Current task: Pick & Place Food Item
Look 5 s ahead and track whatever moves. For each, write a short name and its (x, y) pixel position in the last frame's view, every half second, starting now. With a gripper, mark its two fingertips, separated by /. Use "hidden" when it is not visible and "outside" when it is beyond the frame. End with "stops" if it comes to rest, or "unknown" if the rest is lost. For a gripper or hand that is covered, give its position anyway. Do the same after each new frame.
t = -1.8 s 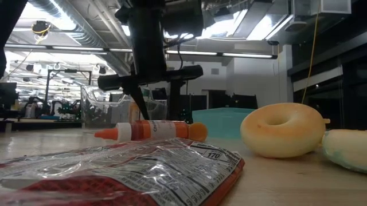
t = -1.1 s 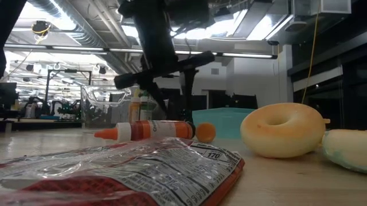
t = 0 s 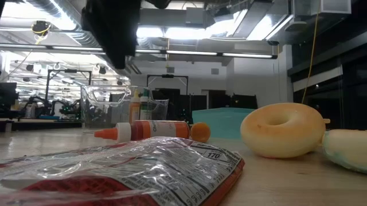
red-orange squeeze bottle: (147, 131) (147, 131) (147, 131) (149, 123) (151, 109) (154, 96) (152, 72) (149, 46) (135, 53) (121, 68) (121, 66)
robot's left gripper: (122, 68)/(130, 59) (132, 96)/(140, 90) (123, 116)/(131, 112) (113, 135)/(123, 134) (116, 145)/(128, 144) (117, 124)/(126, 120) (127, 12)/(136, 3) (134, 16)/(141, 10) (118, 53)/(124, 48) (103, 60)/(111, 55) (98, 66)/(106, 62)

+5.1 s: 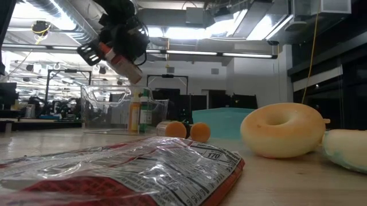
red-orange squeeze bottle: (122, 65) (138, 56) (149, 20) hidden (152, 3) (141, 37) (130, 72) (126, 87) (118, 110) (113, 124) (112, 125)
robot's left gripper: (104, 57)/(113, 53) (99, 60)/(107, 55) (156, 33)/(160, 29) outside (139, 5)/(139, 9) (132, 29)/(128, 31) (120, 70)/(113, 71) (117, 80)/(110, 81) (118, 85)/(110, 85) (126, 79)/(114, 81) (200, 12)/(206, 3)

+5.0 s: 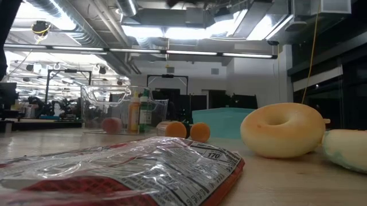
orange squeeze bottle: (171, 129) (171, 129) (171, 129) (172, 130) (172, 130) (165, 130) (169, 130) (170, 130) (187, 131) (191, 131) (214, 72)
yellow squeeze bottle: (200, 132) (200, 132) (200, 132) (200, 132) (200, 132) (200, 132) (200, 132) (200, 132) (220, 133) (214, 133) (227, 132)
robot's left gripper: (200, 12)/(206, 3) (236, 4)/outside (218, 47)/(231, 35) (177, 84)/(194, 74) (179, 120)/(205, 107) (160, 124)/(191, 113) (143, 134)/(175, 127) (157, 131)/(186, 122) (174, 147)/(201, 137) (184, 148)/(198, 143) (212, 80)/(218, 75)
robot's right gripper: outside outside (279, 10)/(283, 14) (283, 14)/(286, 18) (283, 14)/(286, 18) (283, 14)/(286, 18) (283, 14)/(286, 18) (281, 15)/(284, 19) (281, 15)/(284, 20) (281, 15)/(284, 20) (273, 14)/(277, 18)

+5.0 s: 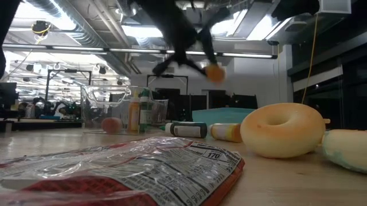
orange squeeze bottle: (214, 72) (151, 37) (114, 60) (107, 89) (102, 102) (98, 116) (96, 124) stops
robot's left gripper: (212, 80)/(218, 75) (154, 38)/(159, 35) (118, 63)/(122, 62) (108, 93)/(112, 92) (99, 100)/(107, 97) (108, 99)/(119, 94) (137, 75)/(146, 66) (172, 28)/(175, 17) (200, 63)/(199, 59) (190, 108)/(185, 108) (186, 131)/(181, 133)
robot's right gripper: (273, 14)/(277, 18) (263, 13)/(268, 17) (256, 11)/(262, 16) (250, 15)/(256, 20) (249, 14)/(255, 19) (249, 14)/(255, 19) (249, 14)/(255, 19) (248, 12)/(254, 18) (247, 10)/(252, 16) stops

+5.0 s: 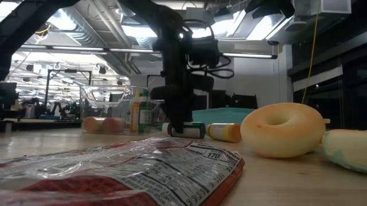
dark green squeeze bottle: (183, 130) (178, 84) (173, 38) (150, 62) (126, 87) (118, 109) (119, 122) stops
robot's left gripper: (186, 131)/(181, 133) (188, 121)/(188, 120) (183, 45)/(187, 42) (136, 60)/(140, 59) (119, 101)/(124, 100) (125, 101)/(136, 97) (158, 65)/(165, 59) (196, 31)/(195, 22) (217, 81)/(209, 79) (227, 115)/(216, 117) (230, 128)/(221, 131)
robot's right gripper: (246, 9)/(251, 15) (246, 9)/(251, 15) (245, 7)/(250, 14) (243, 2)/(248, 10) stops

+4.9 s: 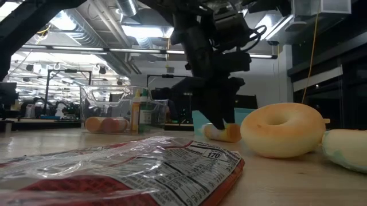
yellow squeeze bottle: (221, 132) (212, 132) (206, 131) (206, 112) (212, 73) (194, 46) (165, 48) (146, 76) (131, 101) (132, 114) (134, 125)
amber squeeze bottle with yellow tip: (135, 113) (135, 113) (135, 113) (135, 113) (135, 113) (135, 113) (136, 113) (136, 113) (137, 115) (141, 121) (143, 126)
robot's left gripper: (231, 126)/(222, 129) (227, 132)/(218, 135) (218, 142)/(212, 142) (228, 110)/(226, 109) (233, 71)/(233, 67) (207, 38)/(209, 34) (164, 46)/(167, 43) (128, 83)/(133, 80) (134, 84)/(142, 74) (146, 33)/(149, 20) outside
robot's right gripper: (243, 2)/(248, 10) (243, 2)/(248, 10) (242, 1)/(247, 9) (242, 1)/(247, 9) outside/(244, 2) outside/(244, 1) outside/(244, 1) outside/(242, 4) (235, 0)/(240, 8) outside/(236, 1) outside/(227, 6)

